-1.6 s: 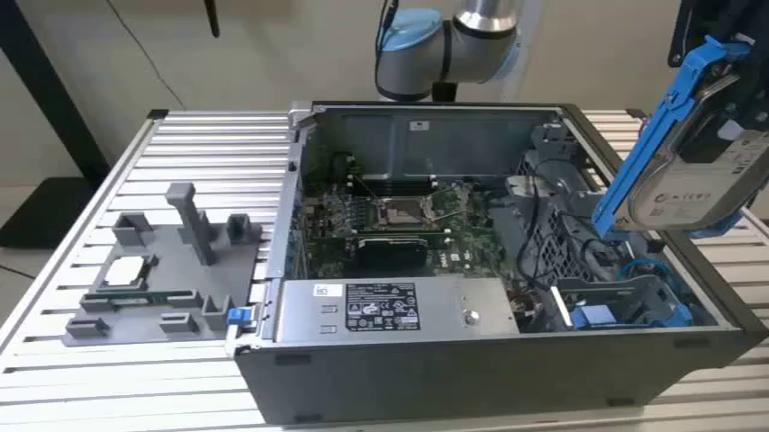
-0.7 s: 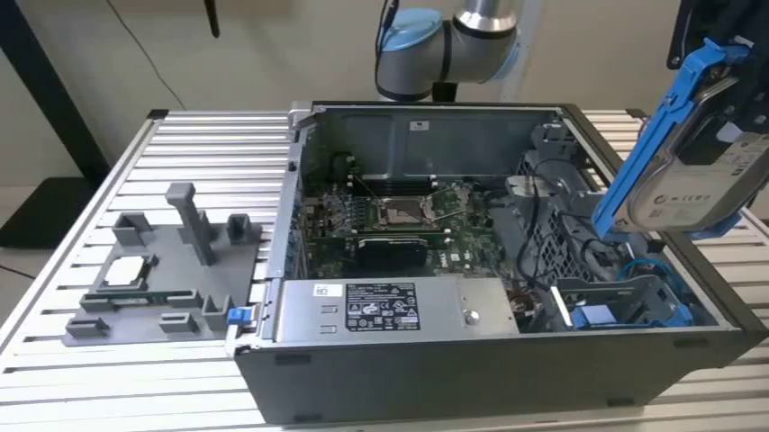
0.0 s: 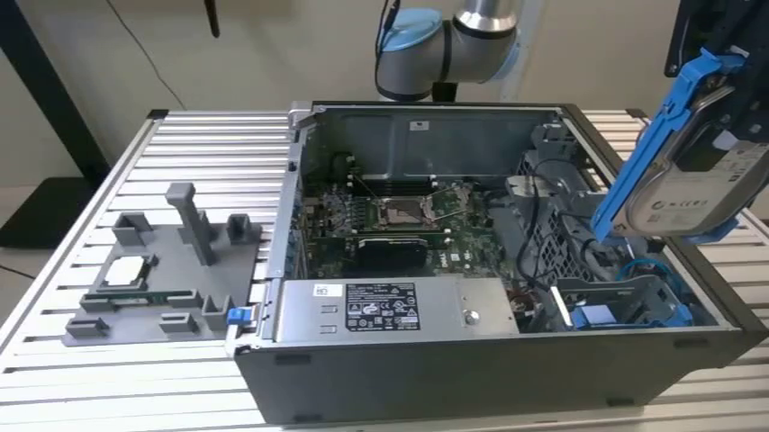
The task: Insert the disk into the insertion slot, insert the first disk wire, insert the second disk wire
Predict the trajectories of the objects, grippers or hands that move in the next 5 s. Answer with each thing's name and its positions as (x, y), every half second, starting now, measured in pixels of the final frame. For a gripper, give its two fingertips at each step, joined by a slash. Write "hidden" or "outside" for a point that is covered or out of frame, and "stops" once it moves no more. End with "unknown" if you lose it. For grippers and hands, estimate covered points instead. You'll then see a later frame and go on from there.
hard disk in blue caddy: (711, 152) (709, 157) (707, 161) (705, 164) (703, 167) (701, 170) (699, 175) (696, 179) (693, 185) (690, 190) (688, 194)
gripper: (680, 159)/(680, 159) (679, 163)/(679, 163) (677, 166)/(677, 166) (675, 170)/(675, 170) (673, 173)/(673, 173) (671, 176)/(671, 176) (669, 179)/(669, 179) (666, 183)/(666, 183) (662, 189)/(662, 189) (658, 195)/(658, 195) (656, 198)/(656, 198)

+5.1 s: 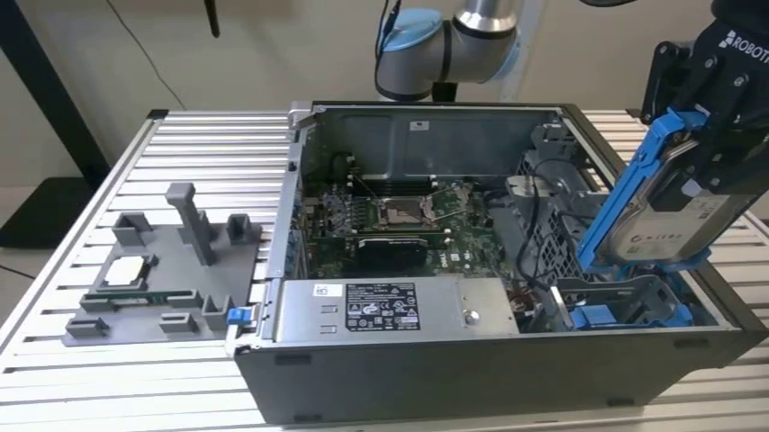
hard disk in blue caddy: (687, 194) (686, 197) (683, 201) (680, 206) (676, 213) (672, 219) (669, 223) (665, 227) (662, 231) (660, 234) (657, 236)
gripper: (656, 198)/(656, 198) (655, 199)/(655, 199) (654, 204)/(654, 204) (651, 210)/(651, 210) (647, 216)/(647, 216) (645, 222)/(645, 222) (643, 227)/(643, 227) (639, 232)/(639, 232) (635, 236)/(635, 236) stops

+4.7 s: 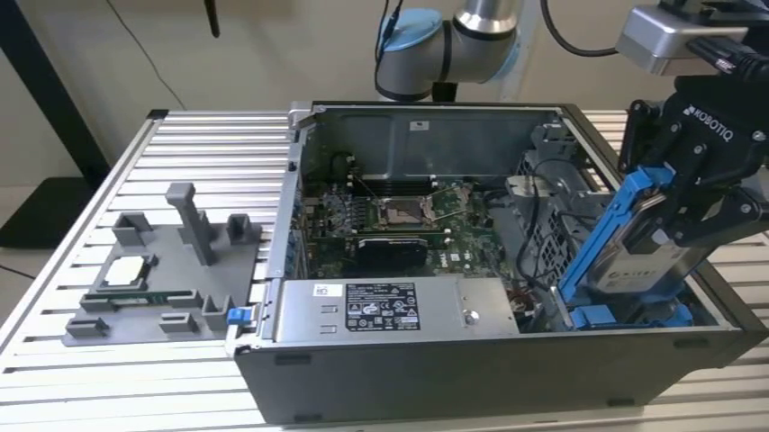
hard disk in blue caddy: (658, 235) (656, 237) (654, 239) (652, 241) (650, 244) (647, 248) (639, 258) (609, 301) (603, 310) stops
gripper: (632, 239)/(632, 239) (630, 241)/(630, 241) (628, 242)/(628, 242) (625, 243)/(625, 243) (622, 247)/(622, 247) (618, 252)/(618, 252) (605, 219)/(645, 276) (603, 208)/(654, 281) (605, 202)/(658, 276) (603, 196)/(654, 268) (603, 188)/(652, 258)

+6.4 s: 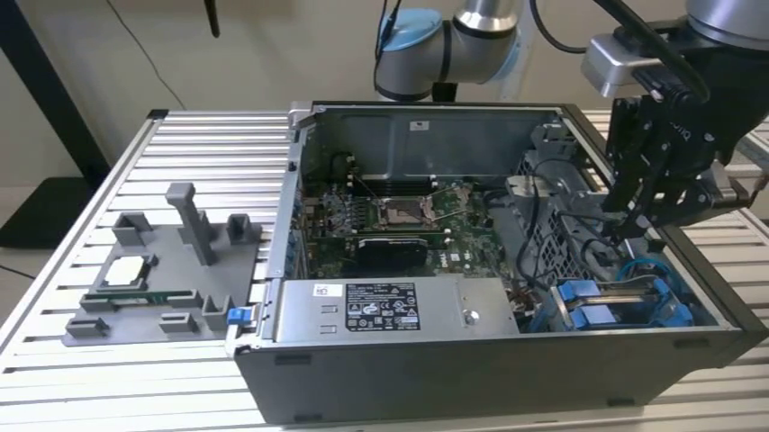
gripper: (606, 181)/(652, 248) (605, 183)/(651, 250) (602, 185)/(646, 252) (614, 217)/(624, 232) (617, 226)/(617, 226) (617, 226)/(617, 226) (617, 226)/(617, 226) (605, 195)/(639, 247) (602, 186)/(645, 253) (601, 185)/(643, 253) (611, 216)/(621, 231)

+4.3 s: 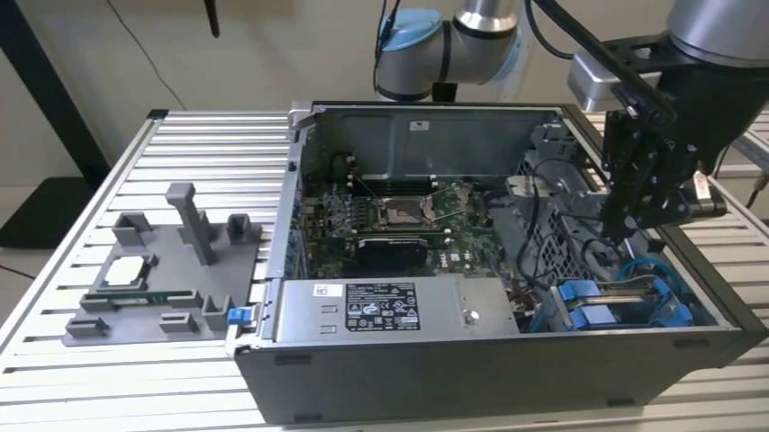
gripper: (601, 185)/(643, 253) (601, 185)/(642, 253) (614, 225)/(614, 225) (614, 225)/(614, 225) (615, 225)/(615, 225) (618, 227)/(618, 227) (622, 230)/(622, 230) (627, 236)/(627, 236) (631, 241)/(631, 241) (634, 246)/(634, 246) (637, 251)/(637, 251)

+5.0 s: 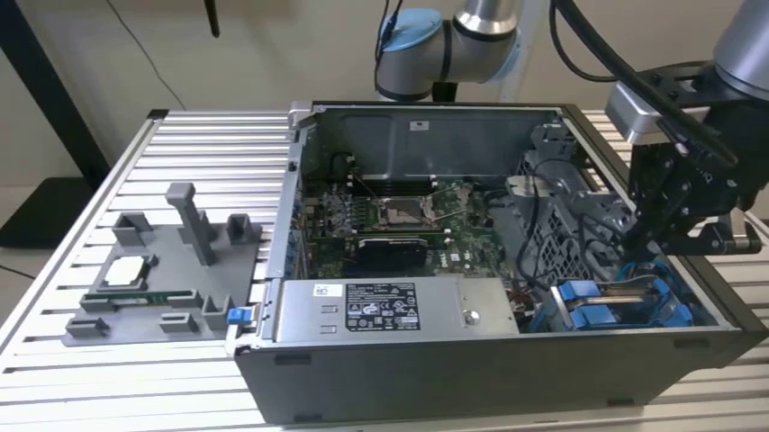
gripper: (637, 251)/(637, 251) (638, 251)/(638, 251) (639, 252)/(639, 252) (641, 254)/(641, 254) (642, 256)/(642, 256) (644, 259)/(644, 259) (645, 261)/(645, 261) (645, 266)/(645, 266) (644, 269)/(644, 269) stops

